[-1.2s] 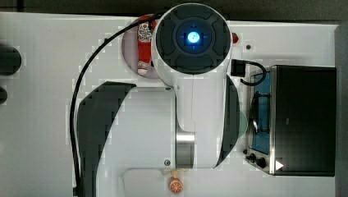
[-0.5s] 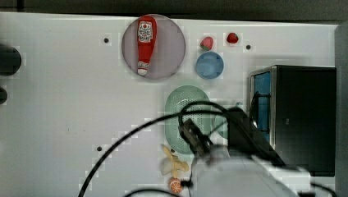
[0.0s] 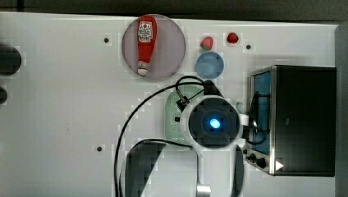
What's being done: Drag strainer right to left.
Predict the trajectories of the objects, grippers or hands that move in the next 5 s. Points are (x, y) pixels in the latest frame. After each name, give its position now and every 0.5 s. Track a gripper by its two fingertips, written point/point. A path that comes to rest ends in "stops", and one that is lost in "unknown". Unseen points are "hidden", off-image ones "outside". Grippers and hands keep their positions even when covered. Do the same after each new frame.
green oval strainer: (188, 120) (188, 120) (188, 120) (186, 119) (175, 119) (157, 120) (138, 119) (120, 116) (102, 114) (81, 114) (63, 113)
gripper: (204, 137)/(186, 111) (192, 134)/(185, 110) (182, 127)/(179, 105) (175, 135)/(172, 113) (161, 132)/(159, 111) (139, 132)/(137, 110) (123, 133)/(121, 111) (106, 131)/(105, 109) (87, 125)/(86, 104) (68, 125)/(69, 103) (58, 127)/(60, 105)

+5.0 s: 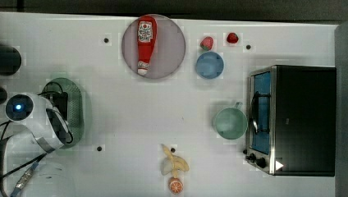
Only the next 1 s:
green oval strainer: (63, 113) (67, 114) (71, 115)
gripper: (59, 127)/(60, 105) (63, 140)/(61, 117) (66, 118)/(50, 85)

